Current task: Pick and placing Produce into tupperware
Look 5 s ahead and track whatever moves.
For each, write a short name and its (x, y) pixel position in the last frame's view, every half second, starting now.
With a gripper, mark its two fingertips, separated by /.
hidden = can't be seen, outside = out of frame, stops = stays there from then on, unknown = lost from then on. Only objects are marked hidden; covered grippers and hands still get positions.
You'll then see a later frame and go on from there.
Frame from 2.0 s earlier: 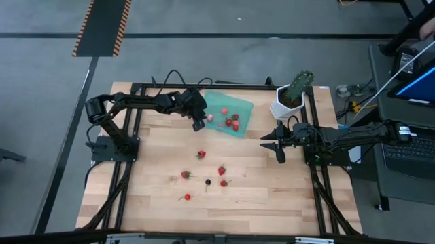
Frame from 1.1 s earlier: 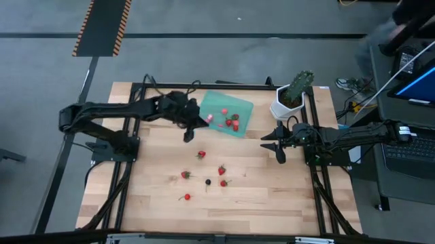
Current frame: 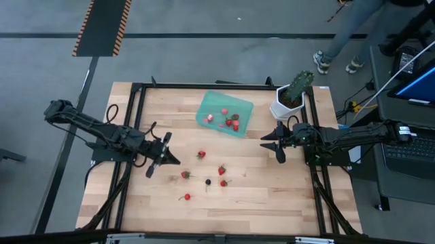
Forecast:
robot's left gripper: (180, 163)/(180, 163) (185, 158)/(184, 162) (183, 165)/(180, 172) (186, 167)/(185, 174) (186, 167)/(186, 175) (183, 170)/(182, 177) (185, 170)/(184, 177) (185, 171)/(184, 179) stops

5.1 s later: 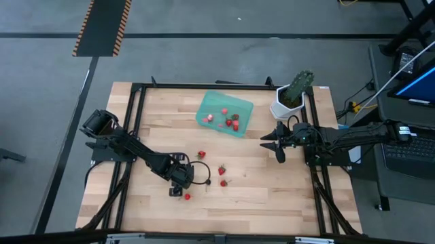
red strawberry: hidden hidden (183, 165) (178, 155) (178, 150) (179, 145) (177, 137) (180, 129) (193, 122) (209, 116) (214, 112)
robot's left gripper: (184, 174)/(184, 179) (186, 171)/(185, 176) (183, 162)/(182, 168) (179, 155)/(179, 161) (179, 157)/(178, 163) (183, 146)/(183, 151) (181, 136)/(182, 142) (180, 126)/(182, 131) (197, 120)/(199, 125) (211, 115)/(212, 119) (214, 112)/(216, 116)

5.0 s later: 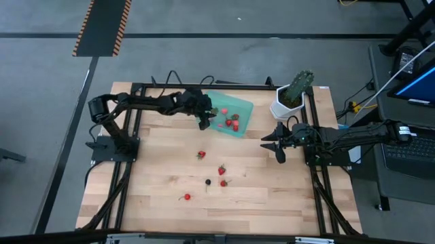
robot's left gripper: (214, 112)/(216, 116) (219, 116)/(219, 120) (218, 118)/(218, 122) (218, 114)/(219, 122) (214, 113)/(214, 117) (207, 128)/(207, 129) (200, 144)/(200, 145) (192, 162)/(192, 162) (187, 176)/(187, 176) (190, 191)/(190, 191) (187, 197)/(187, 197)
robot's right gripper: (261, 146)/(261, 140) (261, 146)/(261, 140) (261, 146)/(261, 140) (261, 146)/(261, 140) (261, 146)/(262, 141) (261, 146)/(262, 141) (261, 146)/(262, 141) (261, 146)/(262, 141) (260, 147)/(260, 142) (262, 155)/(261, 150) (262, 158)/(262, 153)

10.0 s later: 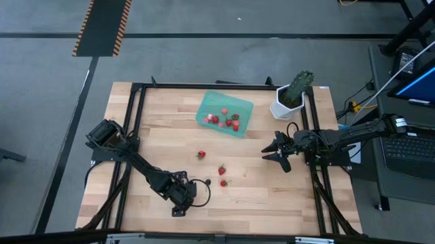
red cherry with stem: hidden (190, 193) (189, 188) (190, 181) (194, 176) (198, 171) (199, 164) (199, 153) (203, 138) (209, 126) (214, 117)
robot's left gripper: (188, 196)/(188, 196) (189, 192)/(189, 192) (186, 186)/(186, 186) (189, 180)/(189, 180) (197, 182)/(197, 182) (199, 177)/(199, 177) (201, 159)/(201, 159) (200, 152)/(200, 152) (205, 139)/(205, 139) (213, 124)/(213, 124) (214, 115)/(214, 115)

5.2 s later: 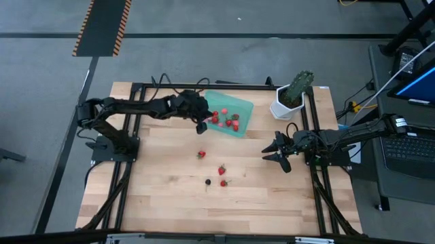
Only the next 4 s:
robot's left gripper: (214, 115)/(214, 115) (220, 118)/(220, 118) (222, 120)/(222, 120) (221, 118)/(222, 119) (224, 117)/(224, 119) (222, 130)/(222, 130) (212, 148)/(212, 148) (208, 160)/(208, 161) (208, 154)/(208, 156)

